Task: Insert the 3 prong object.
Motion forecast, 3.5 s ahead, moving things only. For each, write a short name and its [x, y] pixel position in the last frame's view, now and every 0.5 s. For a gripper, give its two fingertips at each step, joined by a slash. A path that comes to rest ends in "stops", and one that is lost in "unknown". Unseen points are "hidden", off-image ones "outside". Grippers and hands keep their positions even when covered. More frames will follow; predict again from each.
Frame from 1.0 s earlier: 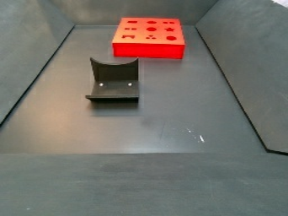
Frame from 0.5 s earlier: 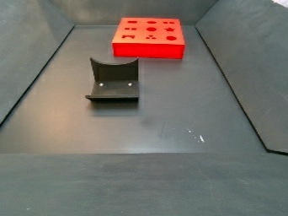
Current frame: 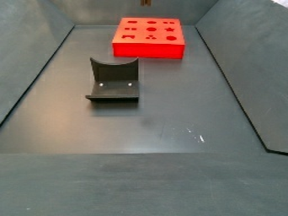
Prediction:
brown three-prong peg: [145, 2] [142, 10] [146, 15] [148, 14] [149, 17] [150, 18] [151, 20] [152, 21]
robot gripper: outside [133, 5]/[149, 4] [137, 13]/[155, 13] [140, 12]/[157, 11] [140, 14]/[157, 14] [142, 16]/[158, 15] [143, 18]/[159, 17] [144, 19]/[160, 18]

